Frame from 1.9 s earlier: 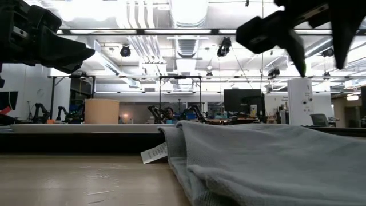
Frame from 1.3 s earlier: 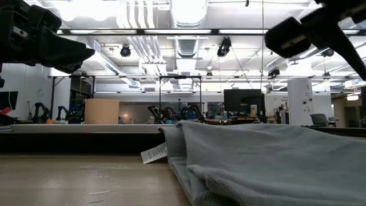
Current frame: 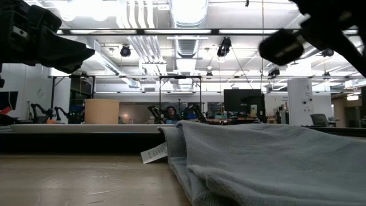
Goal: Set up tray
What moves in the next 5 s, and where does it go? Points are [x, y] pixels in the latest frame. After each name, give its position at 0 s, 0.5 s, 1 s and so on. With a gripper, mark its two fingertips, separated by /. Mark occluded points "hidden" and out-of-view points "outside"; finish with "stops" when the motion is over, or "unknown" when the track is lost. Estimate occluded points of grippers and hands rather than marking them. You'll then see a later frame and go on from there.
dark gray bowl: hidden [339, 24] [321, 31] [263, 27] [189, 31] [148, 67] [124, 85] [116, 102] [110, 102] stops
robot's right gripper: outside [290, 48]/[290, 48] [274, 58]/[274, 58] [238, 61]/[238, 61] [196, 61]/[196, 61] [158, 79]/[159, 79] [146, 93]/[146, 93] [139, 106]/[139, 106] [134, 105]/[134, 105] [134, 108]/[134, 108] [133, 108]/[133, 108]

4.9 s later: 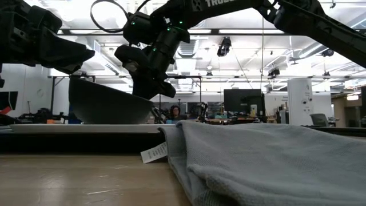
robot's right gripper: [133, 108]/[133, 108] [130, 106]/[134, 109] [125, 100]/[131, 105] [126, 86]/[132, 91] [143, 50]/[148, 58] [149, 28]/[154, 38] [153, 7]/[159, 23] outside/[181, 18] [205, 13]/[209, 22] [231, 23]/[235, 34] [269, 33]/[273, 51]

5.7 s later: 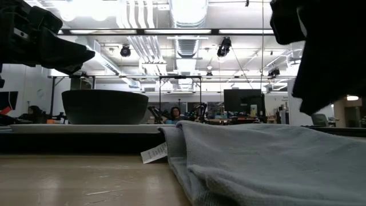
folded gray cloth napkin: [271, 163] [271, 163] [271, 164] [269, 164] [271, 162] [268, 150] [261, 132] [235, 127] [234, 130] [231, 127] [228, 124]
robot's right gripper: [297, 98]/[303, 112] [302, 131]/[308, 141] [294, 144]/[299, 154] [277, 146]/[282, 153] [281, 154]/[281, 154] [247, 118]/[247, 118] [248, 116]/[249, 116] [242, 121]/[242, 121] [246, 132]/[246, 132] [243, 133]/[249, 134] [221, 105]/[229, 108]

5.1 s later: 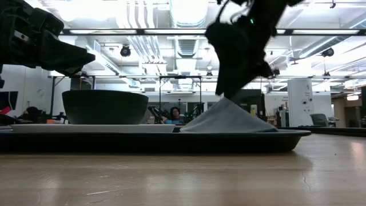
folded gray cloth napkin: [228, 123] [219, 134] [219, 134] [219, 134] [219, 134] [219, 134] [220, 134] [225, 134] stops
robot's right gripper: [218, 96]/[226, 99] [205, 49]/[209, 52] [217, 96]/[216, 96] [223, 121]/[221, 120] [220, 122]/[218, 122] [224, 126]/[221, 125] [233, 135]/[230, 134] [242, 140]/[239, 139] [246, 141]/[243, 140] [235, 117]/[233, 118] [202, 82]/[203, 85]

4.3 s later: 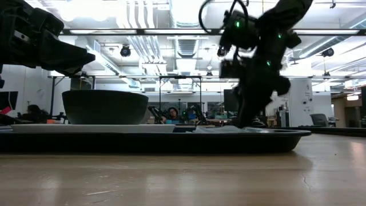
robot's right gripper: [240, 130]/[237, 129] [218, 98]/[218, 100] [182, 54]/[184, 58] [195, 78]/[197, 80] [202, 96]/[204, 97] [201, 113]/[202, 114] [194, 121]/[195, 122] [203, 124]/[205, 124] [207, 128]/[209, 128] [210, 134]/[212, 135] [211, 136]/[212, 136]

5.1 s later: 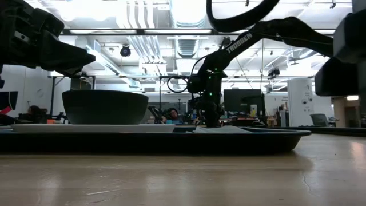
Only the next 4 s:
light gray knife: hidden hidden [210, 120] [207, 115] [198, 110] [194, 108] [192, 108] [192, 106] [202, 99]
robot's right gripper: [211, 135]/[211, 135] [208, 129]/[209, 129] [208, 122]/[208, 122] [205, 117]/[206, 117] [195, 111]/[196, 111] [187, 109]/[187, 109] [182, 107]/[182, 107] [189, 112]/[190, 112] [207, 98]/[209, 98]

